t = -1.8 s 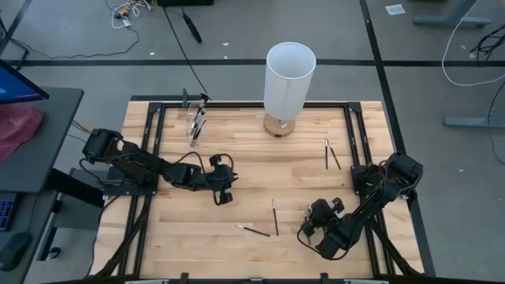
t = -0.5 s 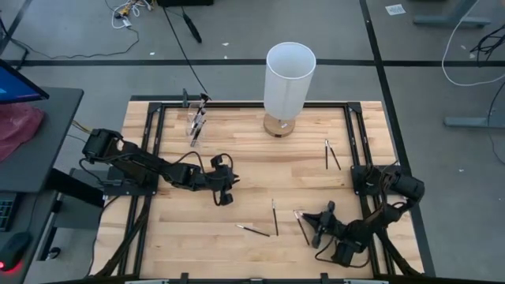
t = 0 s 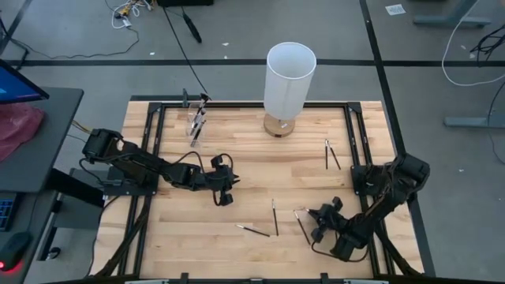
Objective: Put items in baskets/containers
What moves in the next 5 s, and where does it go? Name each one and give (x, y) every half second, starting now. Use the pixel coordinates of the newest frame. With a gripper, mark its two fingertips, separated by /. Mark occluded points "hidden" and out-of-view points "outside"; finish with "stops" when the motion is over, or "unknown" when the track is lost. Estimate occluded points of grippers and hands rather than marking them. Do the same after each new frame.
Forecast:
thin black paintbrush: (315, 215) (312, 211) hidden hidden hidden hidden (266, 198) stops
robot's left gripper: (239, 177)/(240, 180) (241, 179)/(242, 182) (266, 196)/(266, 201) (282, 198)/(279, 211) (283, 196)/(282, 204) (283, 201)/(283, 202) (269, 197)/(269, 198) (269, 197)/(269, 198) (269, 196)/(269, 198) (273, 189)/(273, 199) (274, 193)/(274, 194)
robot's right gripper: (310, 211)/(310, 211) (303, 205)/(303, 205) (286, 199)/(286, 199) (270, 197)/(270, 197) (269, 195)/(270, 195) (270, 198)/(271, 195) (281, 200)/(284, 191) (268, 199)/(270, 190) (267, 192)/(267, 191) stops

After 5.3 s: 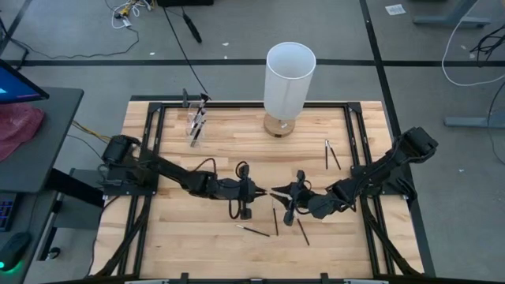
thin black paintbrush: (265, 194) (227, 152) (195, 119) (195, 122) (196, 123) (197, 119) (197, 116) stops
robot's left gripper: (266, 192)/(267, 193) (223, 135)/(223, 135) (198, 91)/(198, 91) (199, 99)/(199, 100) (201, 106)/(202, 107) (197, 95)/(202, 100) (214, 127)/(216, 133) (226, 162)/(226, 166) (233, 169)/(233, 173) stops
robot's right gripper: (270, 194)/(272, 189) (274, 192)/(277, 183) (274, 175)/(278, 168) (270, 174)/(274, 167) (269, 175)/(273, 169) (270, 179)/(273, 172) (284, 185)/(288, 180) (316, 161)/(327, 158) (320, 154)/(329, 153) (316, 157)/(321, 155) (314, 158)/(314, 158)

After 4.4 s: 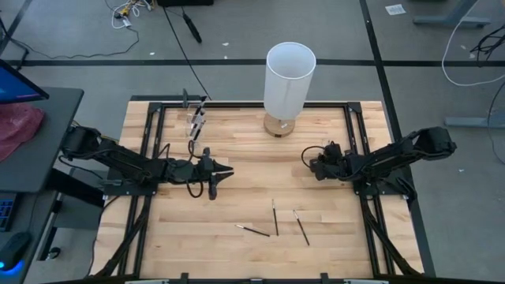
thin black paintbrush: hidden hidden hidden (283, 174) (275, 181) (269, 186) hidden hidden hidden hidden hidden
robot's left gripper: (233, 169)/(234, 173) (233, 169)/(234, 173) (234, 174)/(234, 178) (242, 177)/(242, 185) (265, 174)/(265, 188) (268, 174)/(267, 186) (267, 184)/(267, 185) (241, 159)/(241, 160) (192, 113)/(193, 114) (194, 113)/(194, 113) (200, 119)/(201, 120)
robot's right gripper: (318, 156)/(324, 154) (315, 157)/(315, 157) (296, 173)/(296, 173) (280, 172)/(280, 172) (269, 180)/(269, 180) (269, 187)/(269, 187) (269, 188)/(269, 187) (270, 183)/(272, 178) (269, 176)/(272, 170) stops

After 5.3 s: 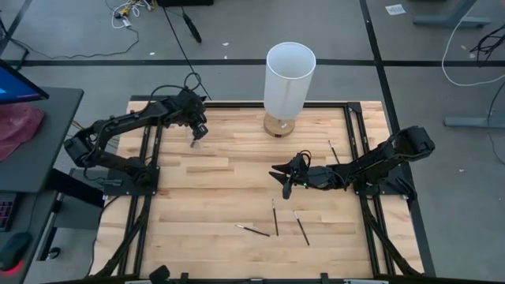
thin black paintbrush: (335, 155) (335, 155) (335, 155) hidden (346, 151) hidden (345, 151) (343, 152) (335, 155) (316, 166) (299, 178)
robot's left gripper: (200, 118)/(201, 120) (195, 103)/(201, 110) (223, 138)/(225, 145) (233, 165)/(233, 173) stops
robot's right gripper: (269, 172)/(272, 167) (271, 175)/(274, 170) (303, 171)/(309, 165) (324, 153)/(335, 151) (324, 155)/(332, 152) (341, 150)/(349, 148) (341, 146)/(346, 145) (339, 148)/(346, 148) (331, 152)/(333, 151) (313, 162)/(314, 162) (290, 175)/(290, 175)

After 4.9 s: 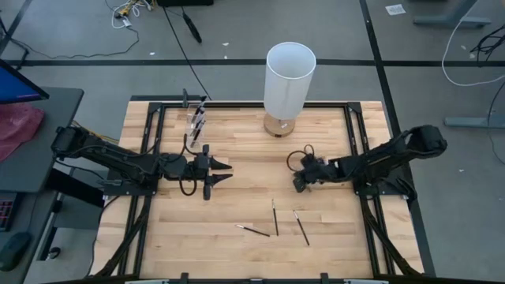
thin black paintbrush: (304, 178) (282, 175) (270, 181) (268, 184) (267, 185) (264, 185) (226, 154) (193, 118) (197, 112) (199, 110) (200, 108)
robot's left gripper: (232, 167)/(232, 174) (233, 175)/(234, 182) (254, 173)/(254, 184) (261, 170)/(260, 181) (266, 176)/(265, 183) (265, 184)/(265, 185) (229, 151)/(230, 152) (193, 105)/(193, 106) (194, 93)/(194, 94) (197, 101)/(198, 101) (198, 101)/(200, 102)
robot's right gripper: (296, 174)/(296, 174) (277, 171)/(277, 171) (267, 177)/(267, 177) (264, 183)/(264, 183) (264, 182)/(264, 182) (264, 185)/(264, 183) (265, 181)/(267, 176) (264, 174)/(266, 169) stops

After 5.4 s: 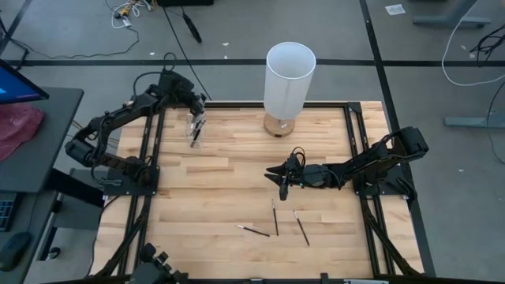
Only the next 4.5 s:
thin black paintbrush: (301, 227) (301, 227) (301, 227) (301, 227) (301, 227) (299, 224) (296, 213) (282, 204) (261, 206) (273, 201)
robot's left gripper: (195, 94)/(200, 99) (204, 107)/(207, 112) (224, 157)/(225, 161) (233, 166)/(234, 169) (235, 166)/(236, 169) (235, 165)/(236, 168) (236, 170)/(237, 173) (238, 175)/(239, 178) (256, 194)/(255, 201) (262, 185)/(259, 199)
robot's right gripper: (264, 175)/(266, 170) (266, 178)/(269, 173) (268, 200)/(271, 190) (295, 229)/(298, 218) (295, 226)/(300, 218) (294, 216)/(294, 216) (293, 211)/(293, 211) (277, 198)/(277, 198) (254, 204)/(254, 204) (271, 196)/(271, 196)

